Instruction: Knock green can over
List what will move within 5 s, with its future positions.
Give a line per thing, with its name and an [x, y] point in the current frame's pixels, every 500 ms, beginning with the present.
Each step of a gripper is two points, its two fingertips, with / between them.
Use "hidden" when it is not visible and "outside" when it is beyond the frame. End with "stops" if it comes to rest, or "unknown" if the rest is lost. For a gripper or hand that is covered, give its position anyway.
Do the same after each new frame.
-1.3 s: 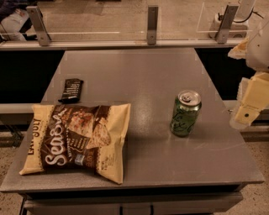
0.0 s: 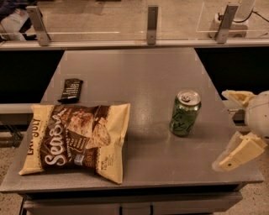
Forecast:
green soda can: [185, 113] [185, 113] [185, 113] [185, 113] [185, 113] [179, 121] [180, 111] [185, 92] [196, 80] [174, 96] [168, 102]
robot gripper: [215, 167]/[223, 93] [202, 160]/[218, 89] [192, 157]/[208, 90] [182, 157]/[195, 93] [175, 149]/[187, 98] [173, 137]/[180, 108] [175, 121]/[181, 99] [180, 101]/[185, 82] [190, 87]/[193, 73] [169, 104]/[173, 90] [163, 110]/[166, 96]

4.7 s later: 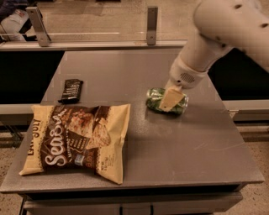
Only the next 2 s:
robot gripper: [162, 109]/[166, 95] [163, 111]/[167, 96] [163, 113]/[167, 97] [163, 117]/[167, 94] [164, 123]/[169, 89]

